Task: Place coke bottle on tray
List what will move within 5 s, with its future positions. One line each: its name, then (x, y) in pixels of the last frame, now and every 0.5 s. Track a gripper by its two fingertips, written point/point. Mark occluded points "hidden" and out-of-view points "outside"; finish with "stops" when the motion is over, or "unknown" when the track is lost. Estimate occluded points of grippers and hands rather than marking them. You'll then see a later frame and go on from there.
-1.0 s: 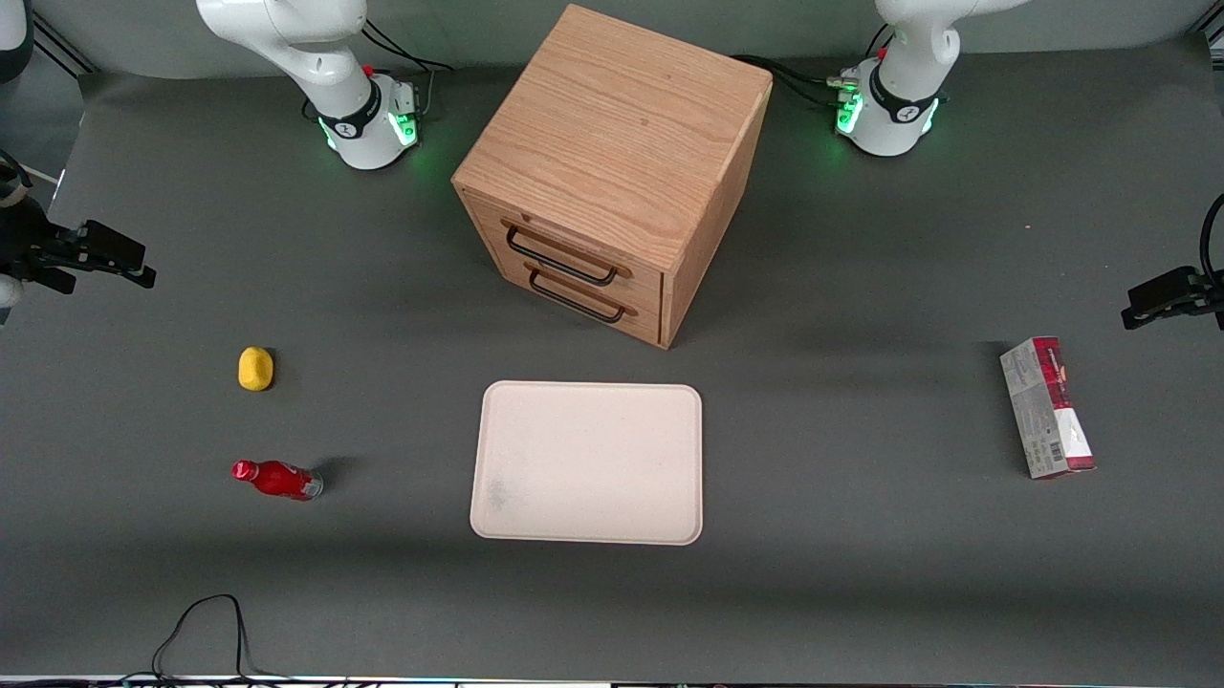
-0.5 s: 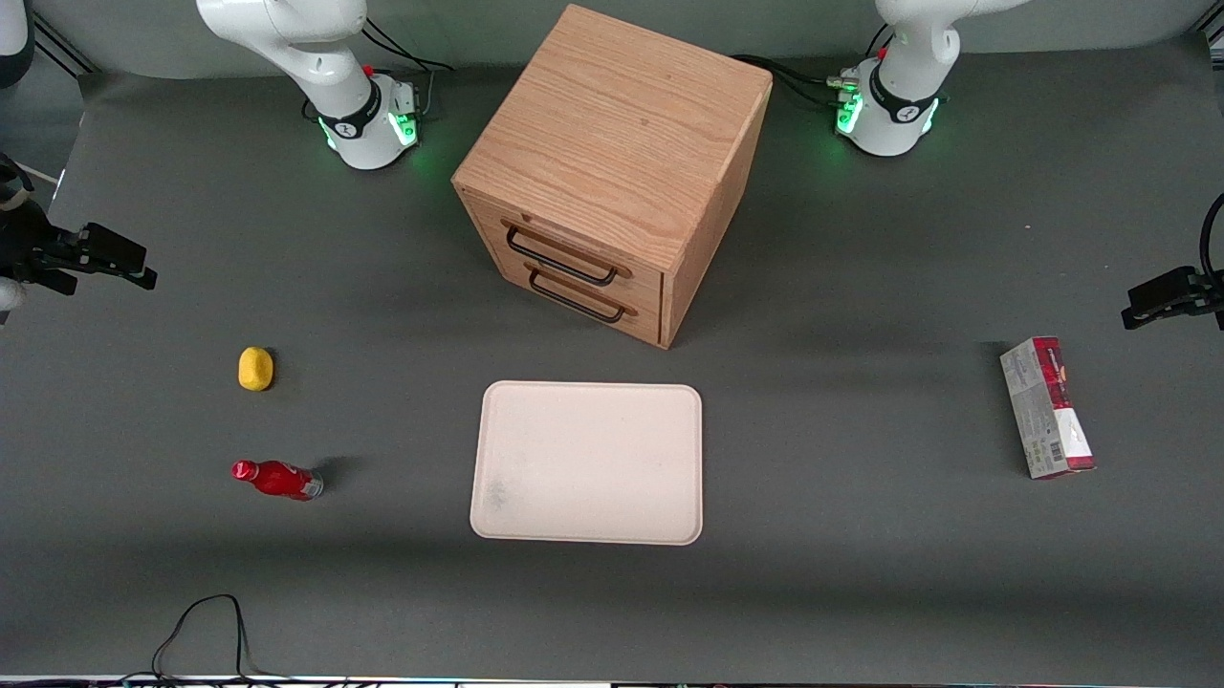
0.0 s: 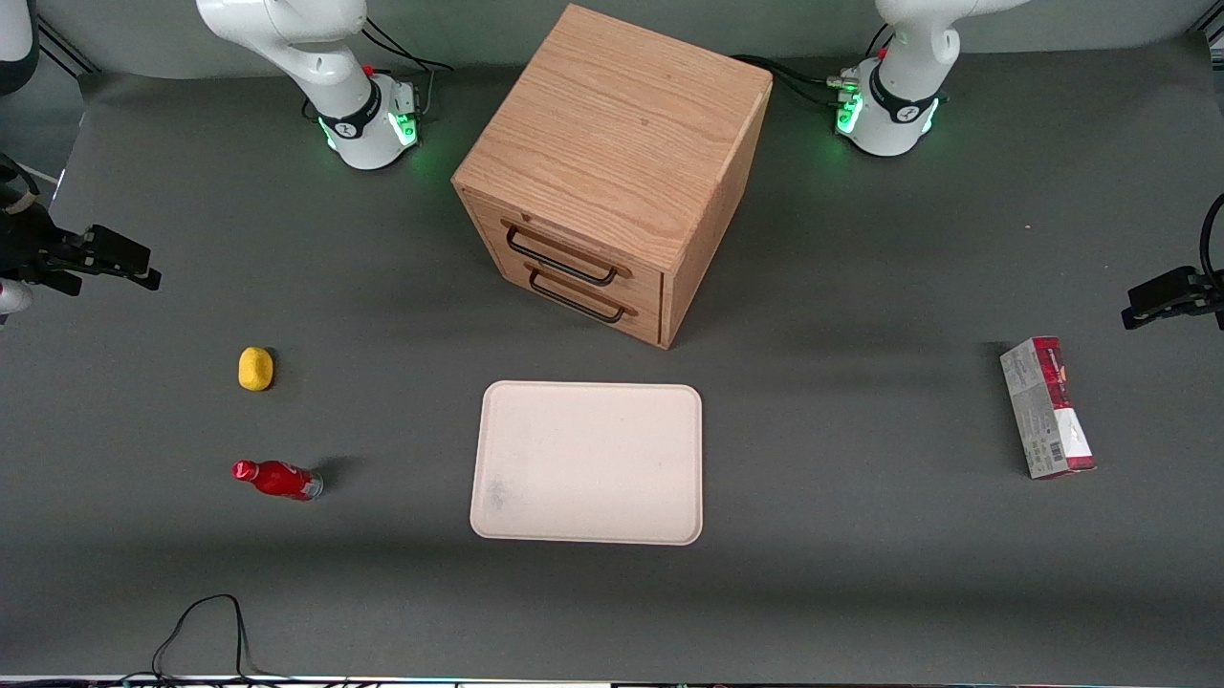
red coke bottle: (281, 480) (281, 480) (281, 480) (281, 480) (281, 480) (281, 480) (281, 480) (272, 478) (235, 456) (178, 399) (241, 379)
gripper: (83, 289)/(156, 284) (68, 310)/(143, 305) (76, 392)/(151, 385) (89, 419)/(163, 411) (157, 475)/(222, 467) (211, 481)/(268, 474) (230, 476)/(281, 470) (245, 478)/(264, 476) (187, 454)/(209, 451) (95, 369)/(120, 365) (185, 368)/(211, 360)

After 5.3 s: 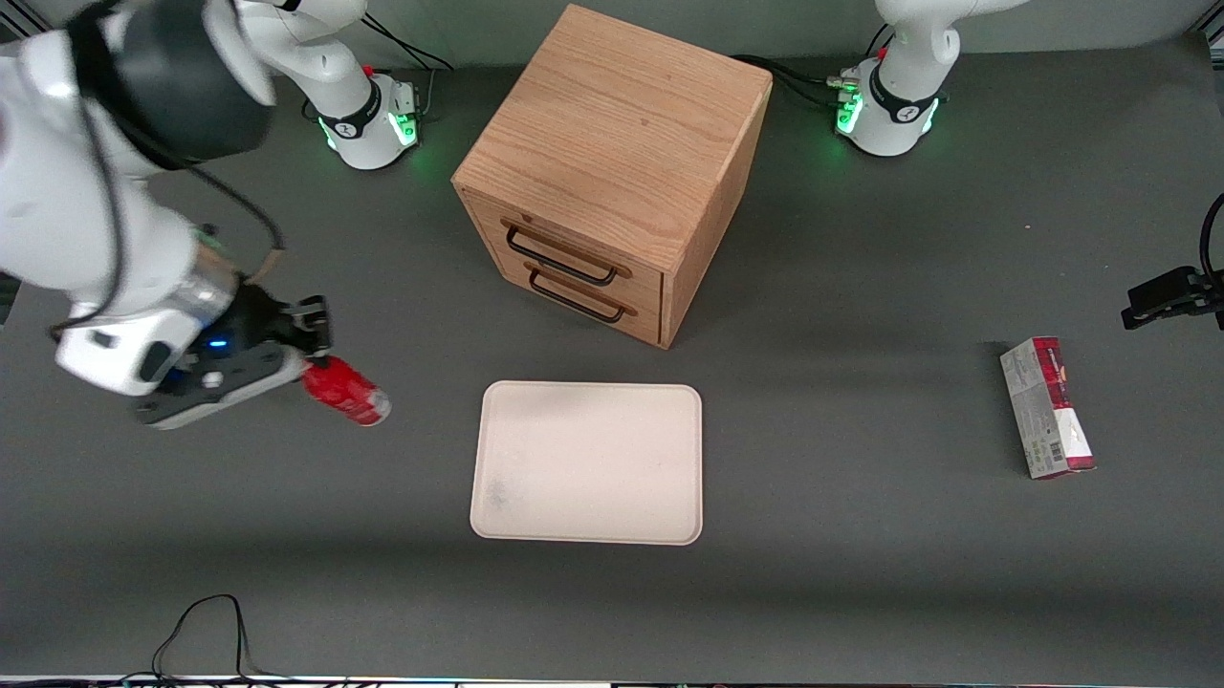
red coke bottle: (340, 386) (448, 391) (484, 454) (492, 469) stops
gripper: (295, 374)/(320, 363) (413, 368)/(437, 357) (458, 446)/(478, 436) (473, 469)/(491, 460) (471, 475)/(499, 462) (449, 480)/(506, 453) (395, 432)/(462, 402) (257, 365)/(335, 342) (109, 295)/(181, 289) (79, 274)/(149, 272) (69, 273)/(142, 272)

